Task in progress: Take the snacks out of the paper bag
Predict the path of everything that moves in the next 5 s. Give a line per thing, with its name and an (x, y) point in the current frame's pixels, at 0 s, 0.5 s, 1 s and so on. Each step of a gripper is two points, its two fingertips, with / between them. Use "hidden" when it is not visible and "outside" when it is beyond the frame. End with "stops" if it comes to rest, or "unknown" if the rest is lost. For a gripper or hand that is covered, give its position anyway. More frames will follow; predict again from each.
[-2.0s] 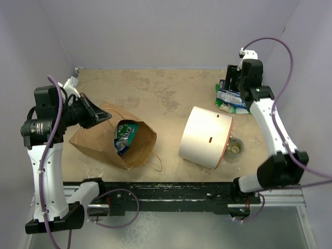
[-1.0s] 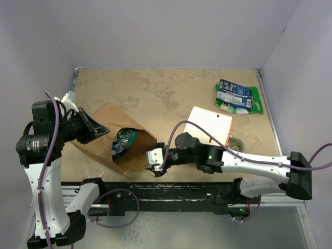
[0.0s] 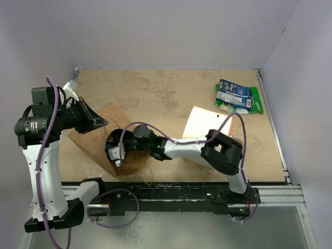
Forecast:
blue and red Burts crisp packet: hidden hidden (112, 150) (125, 148) (163, 122) (218, 83) (236, 73) (231, 79) (231, 85) (239, 91) (238, 92)
robot's left gripper: (107, 122)/(107, 122) (107, 121)/(107, 121) (105, 118)/(105, 118) (105, 112)/(105, 112) (105, 113)/(105, 113) (106, 114)/(106, 114) (107, 114)/(107, 114) (108, 113)/(108, 113) (108, 113)/(108, 113) (108, 113)/(108, 113) (109, 117)/(109, 117)
robot's right gripper: (111, 144)/(108, 132) (107, 140)/(104, 133) (114, 141)/(114, 141) (134, 141)/(134, 141) (171, 91)/(171, 91) (232, 62)/(232, 62) (248, 72)/(248, 72) (236, 72)/(237, 72) (243, 86)/(243, 87) (250, 91)/(251, 92) (251, 95)/(262, 102)

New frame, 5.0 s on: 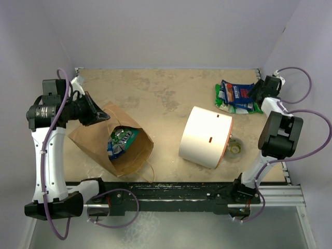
green and yellow Fox's candy packet: (118, 135) (118, 136) (118, 136) (118, 137) (117, 137) hidden hidden hidden hidden (121, 139) (136, 146)
blue crisp packet with green lettering: (115, 153) (116, 153) (116, 153) (116, 153) hidden hidden hidden hidden (119, 153) stops
blue and white snack packet: (111, 148) (112, 148) (112, 148) (112, 148) (112, 148) hidden hidden hidden (116, 149) (119, 149) (117, 146)
robot's left gripper: (109, 116)/(109, 116) (111, 119)/(111, 119) (112, 117)/(112, 117) (112, 120)/(112, 120) (112, 123)/(112, 123) (111, 124)/(111, 124) (112, 124)/(112, 124) (111, 124)/(111, 124) (111, 116)/(111, 116) (111, 109)/(111, 109) (110, 112)/(110, 112)
robot's right gripper: (251, 94)/(261, 101) (219, 71)/(233, 74) (148, 140)/(152, 123) (133, 168)/(128, 153) (121, 153)/(119, 140) (121, 142)/(120, 130) (111, 134)/(110, 125) (109, 131)/(109, 131) (119, 134)/(119, 134) (132, 138)/(132, 138) (151, 131)/(151, 131)

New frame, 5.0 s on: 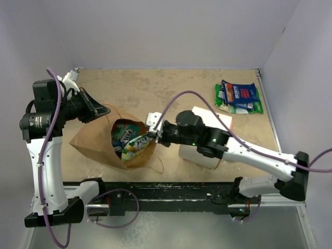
brown paper bag: (114, 139) (115, 139) (115, 139) (114, 139) (114, 139) (115, 139) (115, 139) (115, 140) (115, 140) (113, 144) (109, 144)
green and yellow Fox's candy packet: (136, 146) (181, 74) hidden hidden hidden (233, 92) stops
blue crisp packet with green lettering: (119, 151) (122, 152) (122, 151) (121, 150) (121, 150) (121, 151) (122, 152) (122, 153) (122, 153) (111, 159) (108, 160)
teal Fox's candy packet: (126, 135) (127, 136) (126, 136) (126, 135) (126, 135) (126, 135) (127, 136) (128, 137) (128, 138) (122, 147) (118, 147)
blue and white snack packet: (117, 146) (120, 147) (119, 147) (118, 146) (118, 146) (119, 147) (119, 147) (121, 148) (120, 149) (111, 153) (109, 152)
robot's left gripper: (109, 110)/(109, 110) (112, 115)/(112, 115) (112, 110)/(112, 110) (112, 111)/(112, 111) (111, 111)/(111, 111) (111, 111)/(111, 111) (110, 112)/(110, 112) (112, 120)/(112, 120) (111, 123)/(111, 123) (105, 133)/(105, 133) (107, 129)/(107, 129)
robot's right gripper: (147, 134)/(147, 134) (188, 74)/(188, 74) (240, 61)/(240, 61) (260, 79)/(261, 79) (251, 84)/(251, 84) (230, 90)/(230, 90) (225, 80)/(237, 82) (172, 96)/(184, 89) (149, 170)/(146, 155) (130, 164)/(126, 156) (119, 162)/(117, 156)

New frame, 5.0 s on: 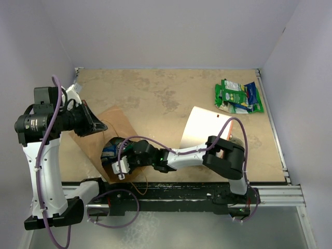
blue crisp packet with green lettering: (108, 160) (108, 160) (109, 159) (111, 158) (118, 152) (155, 105) (204, 72) (226, 61) hidden (244, 78) (242, 82)
teal Fox's candy packet: (118, 147) (117, 146) (117, 144) (117, 142) (118, 140) (120, 142) stops
robot's left gripper: (107, 127)/(107, 127) (107, 125)/(107, 125) (107, 123)/(107, 123) (104, 119)/(104, 119) (104, 116)/(104, 116) (101, 118)/(101, 118) stops
robot's right gripper: (119, 162)/(118, 157) (118, 160)/(117, 155) (114, 156)/(113, 154) (112, 147)/(112, 147) (128, 148)/(128, 148) (165, 100)/(165, 100) (218, 53)/(218, 53) (259, 66)/(259, 66) (260, 75)/(260, 75) (245, 79)/(245, 79) (234, 84)/(240, 85)

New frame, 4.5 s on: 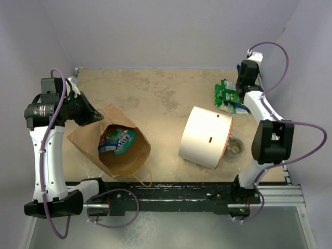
brown paper bag: (110, 142) (111, 143) (112, 143) (111, 143) (110, 143) (109, 142) (107, 140) (104, 137) (105, 137) (104, 135) (101, 132)
blue crisp packet with green lettering: (244, 78) (242, 82) (241, 85) stops
robot's left gripper: (103, 116)/(103, 116) (102, 118)/(102, 118) (104, 121)/(104, 121) (108, 123)/(108, 123) (109, 124)/(109, 124) (109, 123)/(109, 123) (109, 122)/(109, 122) (109, 121)/(109, 121) stops
robot's right gripper: (247, 79)/(247, 79) (234, 84)/(239, 85) (212, 74)/(225, 74) (139, 153)/(141, 137) (129, 168)/(125, 155) (126, 158)/(121, 148) (125, 151)/(120, 140) (116, 137)/(114, 126) (119, 144)/(115, 133) (122, 143)/(117, 134) (121, 142)/(116, 133)

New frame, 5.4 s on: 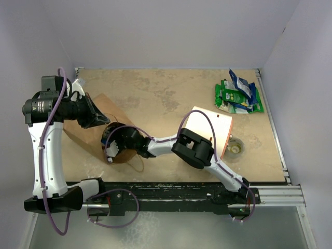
brown paper bag: (100, 130) (101, 130) (102, 130) (101, 130) (100, 127) (104, 125) (115, 126) (122, 131) (123, 136) stops
teal Fox's candy packet: hidden hidden (115, 133) hidden hidden hidden hidden (124, 137) (127, 137) (137, 138) (174, 78)
blue and white snack packet: (106, 141) (107, 141) (108, 141) hidden hidden hidden (126, 139) (127, 143) (129, 147) (122, 143) (123, 142)
robot's left gripper: (110, 121)/(110, 121) (109, 122)/(109, 122) (109, 124)/(109, 124) (110, 123)/(110, 123) (110, 122)/(110, 122) (109, 125)/(109, 125) (109, 123)/(109, 123) (112, 114)/(112, 114) (112, 113)/(112, 113) (111, 111)/(111, 111) (112, 115)/(112, 115)
robot's right gripper: (114, 137)/(111, 129) (107, 118)/(107, 117) (120, 128)/(120, 124) (122, 138)/(119, 130) (112, 132)/(110, 125) (107, 123)/(107, 120) (117, 121)/(117, 121) (123, 128)/(123, 128) (134, 134)/(134, 134) (146, 126)/(146, 126) (178, 78)/(178, 77)

